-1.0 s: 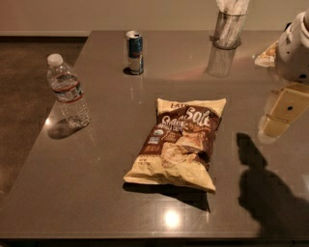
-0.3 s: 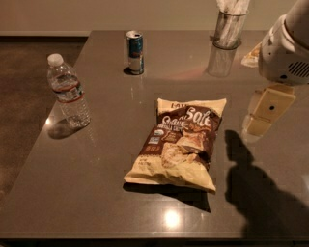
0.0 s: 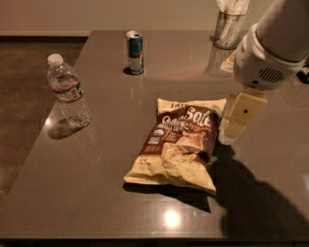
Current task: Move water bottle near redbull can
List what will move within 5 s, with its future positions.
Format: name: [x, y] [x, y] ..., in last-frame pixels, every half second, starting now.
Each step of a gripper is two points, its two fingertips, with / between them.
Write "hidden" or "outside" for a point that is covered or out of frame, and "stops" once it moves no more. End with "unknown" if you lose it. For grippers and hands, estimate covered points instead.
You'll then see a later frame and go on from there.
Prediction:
clear plastic water bottle: [69, 93] [69, 93] [69, 93] [69, 93] [69, 93] [69, 93] [69, 93] [74, 85] [92, 65] [123, 45] [145, 41]
robot gripper: [225, 141]/[222, 68] [182, 141]/[185, 72] [142, 128]/[152, 65] [109, 117]/[124, 60] [82, 117]/[101, 62] [60, 114]/[81, 63] [49, 105]/[65, 72] [57, 89]/[66, 75] [76, 67]/[84, 55] [108, 46]/[114, 34] [131, 41]/[136, 30]

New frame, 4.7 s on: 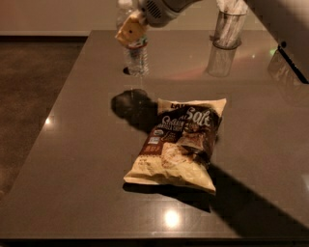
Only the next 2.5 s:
clear plastic water bottle: [133, 38] [151, 43] [155, 49] [153, 54] [150, 55] [149, 55]
robot gripper: [118, 39]/[124, 27] [138, 42]/[142, 32] [144, 47]/[148, 37] [141, 52]/[145, 42] [139, 53]/[142, 43] [136, 58]/[142, 39]

